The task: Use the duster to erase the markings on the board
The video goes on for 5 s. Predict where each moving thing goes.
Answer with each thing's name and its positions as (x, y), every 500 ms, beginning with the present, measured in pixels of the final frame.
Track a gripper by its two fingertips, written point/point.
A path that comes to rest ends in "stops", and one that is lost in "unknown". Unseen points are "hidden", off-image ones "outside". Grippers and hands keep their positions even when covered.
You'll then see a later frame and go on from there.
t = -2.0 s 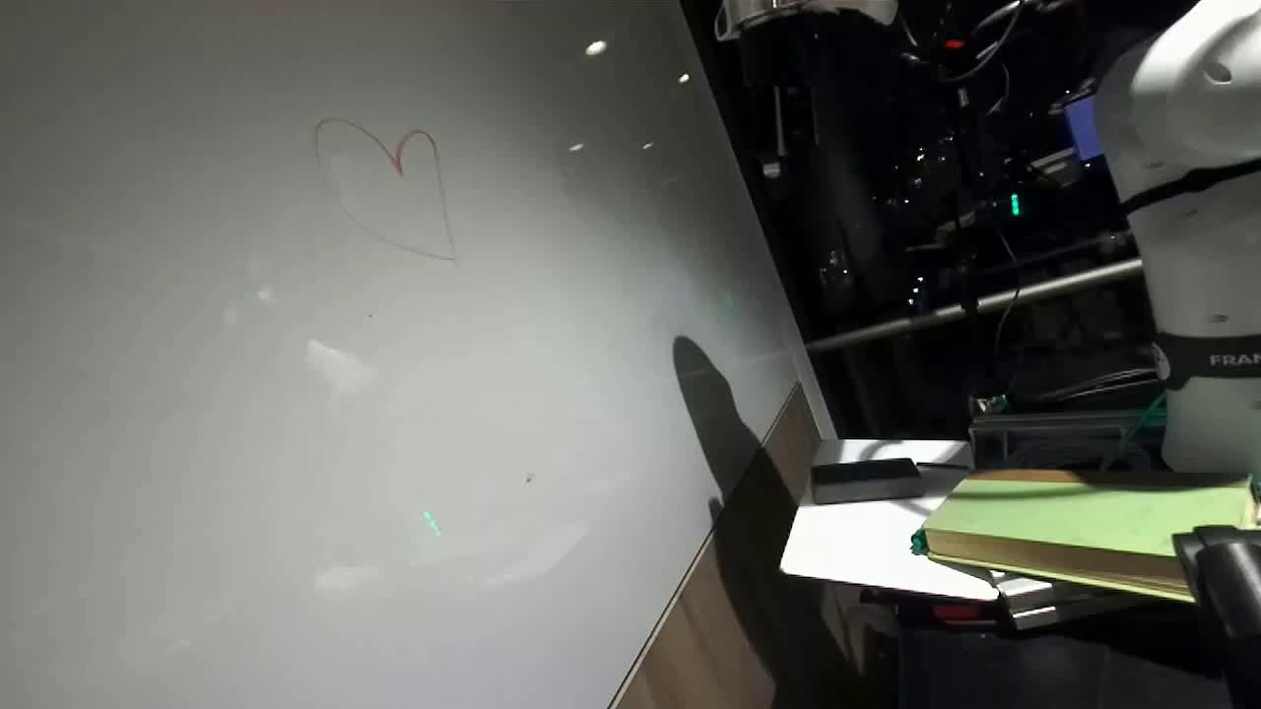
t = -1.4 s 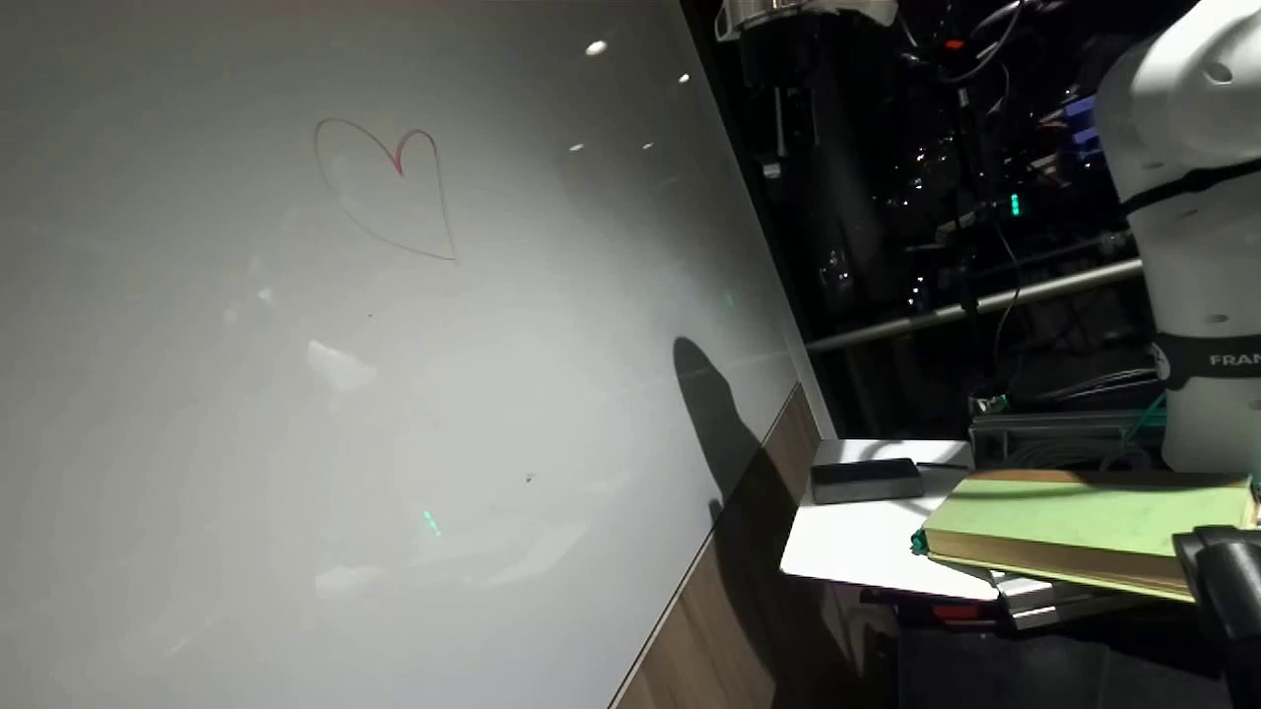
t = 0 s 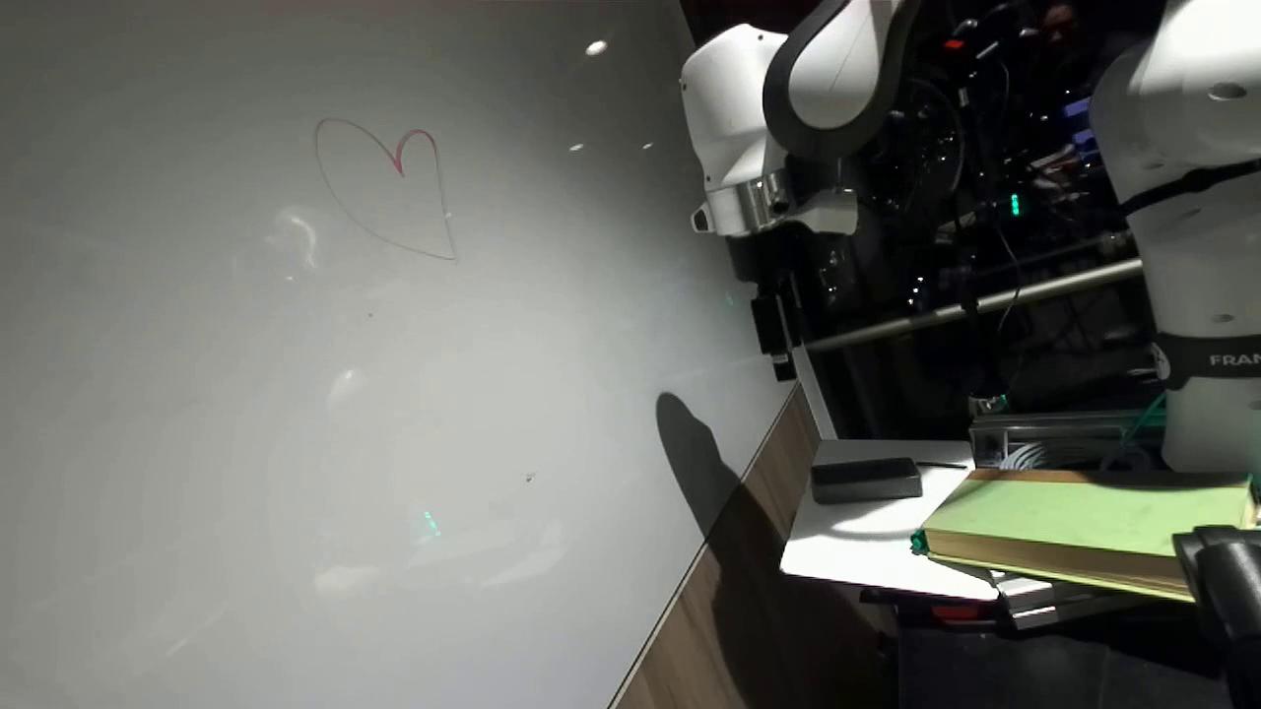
black duster: (867, 481) (867, 481) (866, 480) (856, 479) (826, 477) (829, 466) (833, 456) (838, 449) (851, 461) (863, 472) (871, 479)
gripper: (791, 345)/(786, 376) (832, 401)/(835, 437) (861, 453)/(872, 492) (870, 484)/(880, 511) (830, 497)/(832, 503) (795, 448)/(796, 453) (827, 441)/(828, 446) (853, 466)/(855, 473) (850, 458)/(860, 489) (836, 447)/(847, 489) (831, 417)/(841, 455)

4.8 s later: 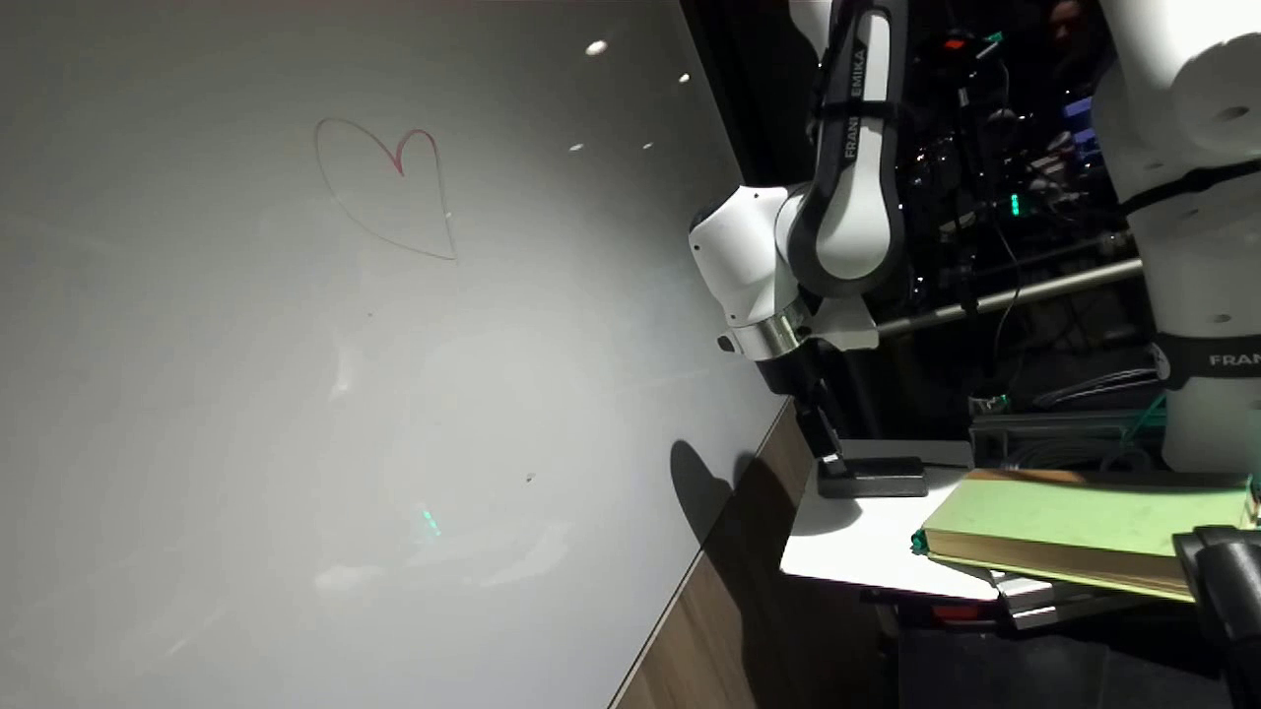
black duster: (871, 479) (871, 479) (871, 479) (870, 479) (868, 482) (806, 424) (705, 326) (603, 228) (520, 184) (445, 167) (421, 163)
gripper: (828, 429)/(837, 469) (842, 415)/(854, 452) (851, 425)/(869, 460) (862, 447)/(884, 483) (870, 471)/(882, 493) (828, 460)/(839, 482) (719, 368)/(717, 385) (613, 222)/(594, 227) (524, 180)/(491, 180) (455, 169)/(417, 170) (435, 157)/(396, 158)

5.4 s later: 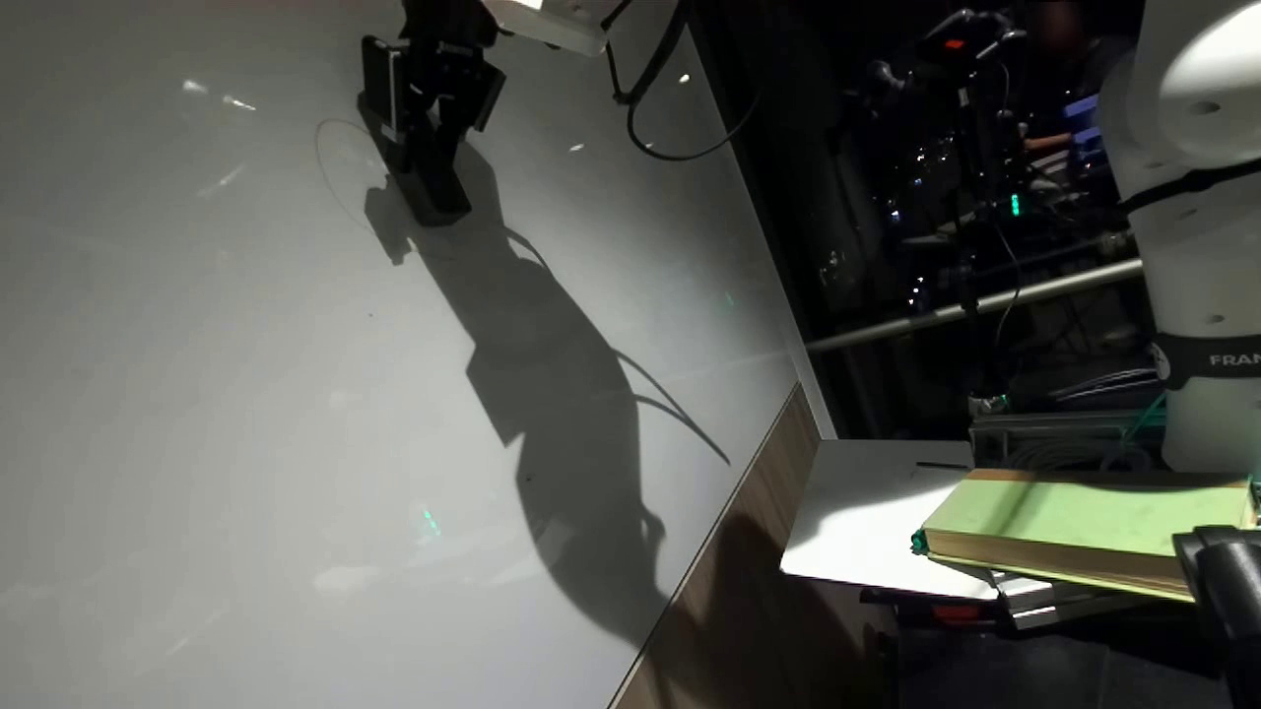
black duster: (418, 162) (483, 249) (523, 297) (529, 288) (483, 202) (415, 92) (345, 123) (317, 189) (337, 208) (377, 200) (456, 200)
gripper: (440, 164)/(401, 167) (495, 242)/(463, 253) (547, 302)/(521, 319) (546, 293)/(520, 310) (516, 204)/(486, 217) (438, 91)/(397, 94) (373, 125)/(321, 126) (335, 191)/(276, 199) (347, 215)/(293, 226) (404, 202)/(359, 212) (486, 200)/(452, 211)

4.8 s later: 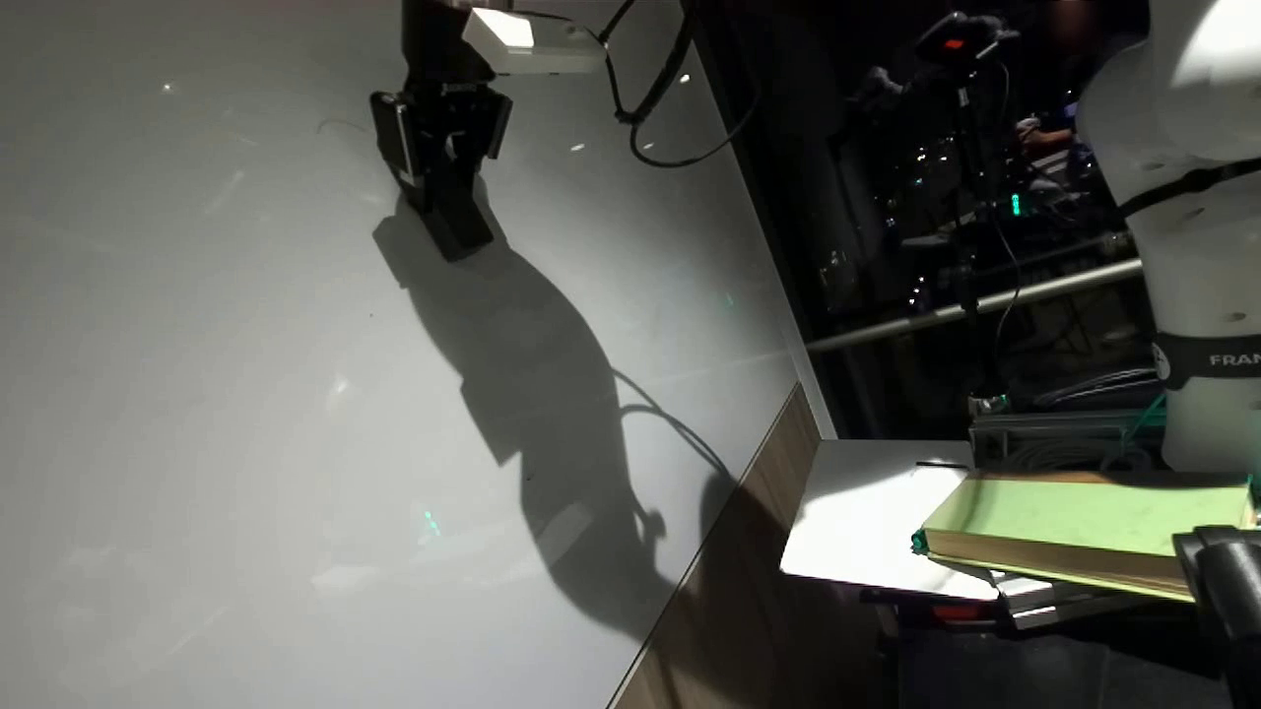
black duster: (437, 195) (480, 209) (473, 234) (437, 269) (393, 243) (362, 183) (384, 165) (486, 182) (644, 292) (736, 370) (818, 443)
gripper: (461, 196)/(424, 207) (499, 209)/(467, 220) (492, 232)/(459, 246) (459, 275)/(422, 292) (417, 246)/(374, 262) (381, 182)/(334, 195) (409, 167)/(367, 177) (496, 177)/(465, 189) (656, 286)/(639, 306) (767, 360)/(760, 386) (818, 428)/(818, 458)

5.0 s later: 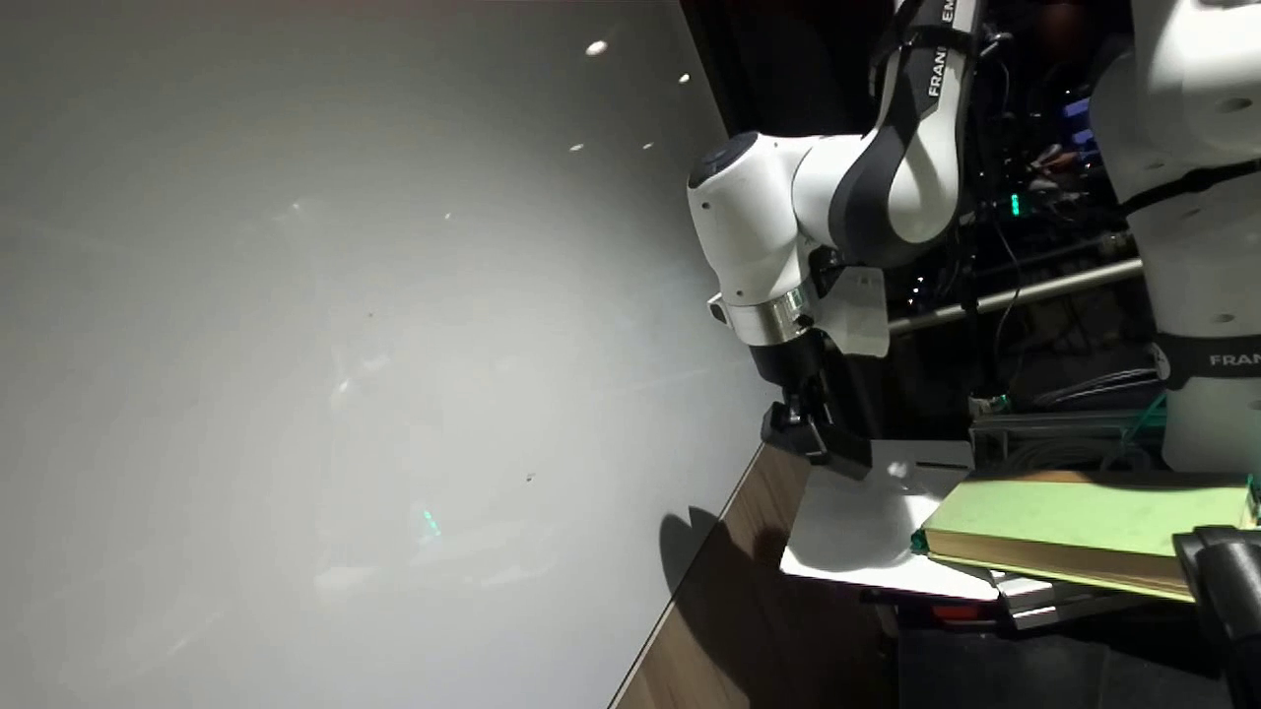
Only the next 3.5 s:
black duster: (818, 443) (868, 479) (877, 486) stops
gripper: (818, 428)/(818, 458) (867, 462)/(869, 494) (869, 458)/(870, 504) (841, 452)/(836, 504) (791, 401)/(780, 447) (794, 306)/(789, 344) (807, 280)/(806, 315) (807, 280)/(806, 315)

